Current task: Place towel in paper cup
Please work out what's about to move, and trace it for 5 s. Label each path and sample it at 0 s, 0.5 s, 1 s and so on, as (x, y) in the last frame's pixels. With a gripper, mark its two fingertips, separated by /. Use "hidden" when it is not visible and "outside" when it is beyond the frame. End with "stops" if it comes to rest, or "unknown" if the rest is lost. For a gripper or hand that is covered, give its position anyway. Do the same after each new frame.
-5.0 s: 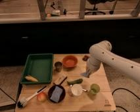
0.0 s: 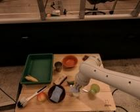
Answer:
robot's right gripper: (78, 88)/(77, 88) (78, 88)/(77, 88) (78, 88)/(77, 88) (78, 89)/(77, 88) (78, 89)/(77, 88) (78, 89)/(77, 88) (78, 89)/(77, 88) (82, 90)/(74, 87) (86, 92)/(71, 85) stops

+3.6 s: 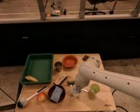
robot's right gripper: (82, 90)/(74, 87) (86, 92)/(70, 84) (86, 92)/(70, 84) stops

